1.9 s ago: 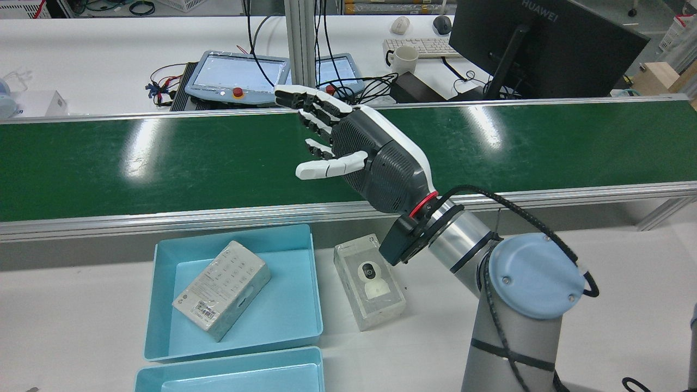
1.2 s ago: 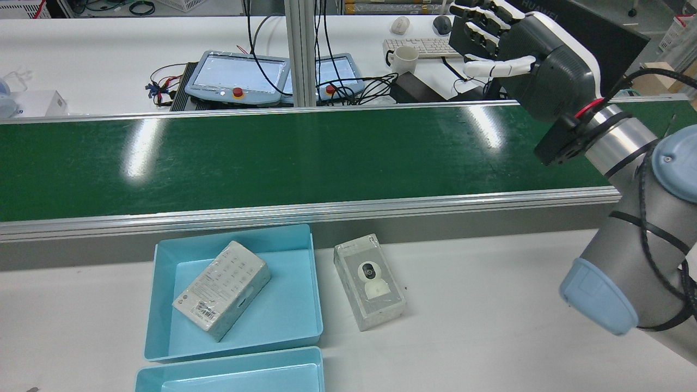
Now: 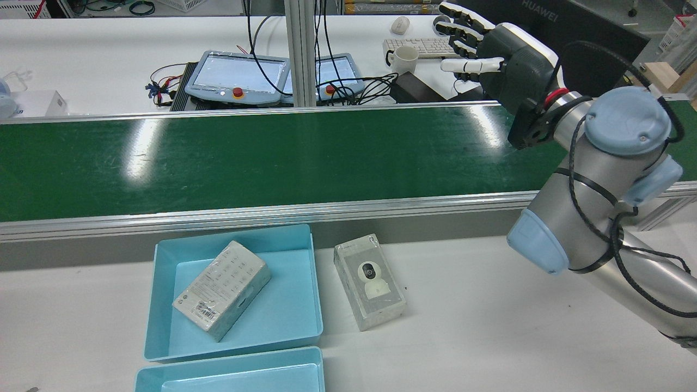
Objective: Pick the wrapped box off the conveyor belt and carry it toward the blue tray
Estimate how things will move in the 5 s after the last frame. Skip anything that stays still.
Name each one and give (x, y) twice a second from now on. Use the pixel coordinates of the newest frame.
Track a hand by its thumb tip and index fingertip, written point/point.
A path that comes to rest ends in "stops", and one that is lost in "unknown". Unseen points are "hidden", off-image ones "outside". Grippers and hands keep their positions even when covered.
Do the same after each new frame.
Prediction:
white plastic-wrapped camera box: hidden hidden (4, 149) (11, 145) (24, 141) (37, 136) (51, 133) (68, 132) (82, 131) (99, 130) (126, 129)
five-fingered robot hand: (442, 65)/(440, 7) (420, 64)/(417, 8) (422, 69)/(420, 13) (425, 73)/(422, 18) (415, 69)/(411, 18) (405, 65)/(401, 18) (396, 68)/(391, 20) (387, 81)/(382, 27) (387, 90)/(382, 34) (387, 92)/(381, 40) (385, 110)/(380, 61)

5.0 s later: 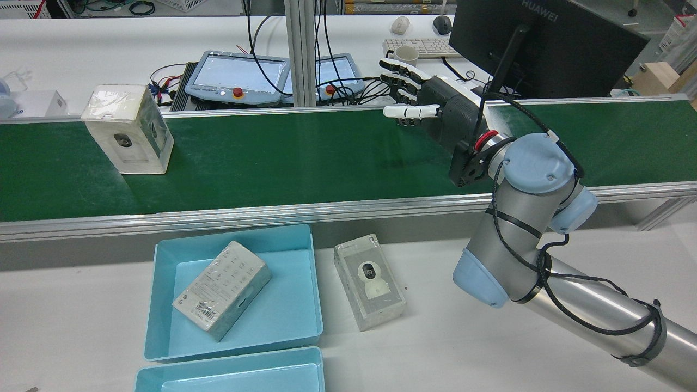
white plastic-wrapped camera box: (127, 128) (149, 128) (171, 127) (193, 126) (198, 126) (222, 125) (242, 124) (271, 123) (287, 122) (309, 121) (332, 120)
five-fingered robot hand: (384, 111)/(380, 62) (385, 114)/(380, 65) (385, 117)/(381, 67) (386, 120)/(381, 70) (386, 119)/(383, 64) (393, 102)/(387, 49) (393, 102)/(388, 50) (403, 109)/(400, 37) (395, 117)/(396, 42) (389, 124)/(388, 50) (383, 130)/(381, 57)

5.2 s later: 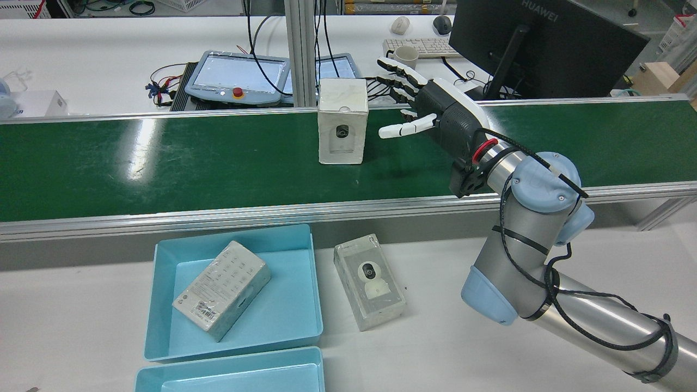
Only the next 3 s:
white plastic-wrapped camera box: (343, 120) (357, 120) (366, 119) (379, 115) (389, 108) (378, 101) (313, 167)
five-fingered robot hand: (380, 133)/(378, 61) (375, 139)/(374, 69) (376, 140)/(375, 71) (382, 126)/(381, 71) (391, 90)/(393, 63) (383, 69)/(386, 55) (315, 140)/(312, 109)

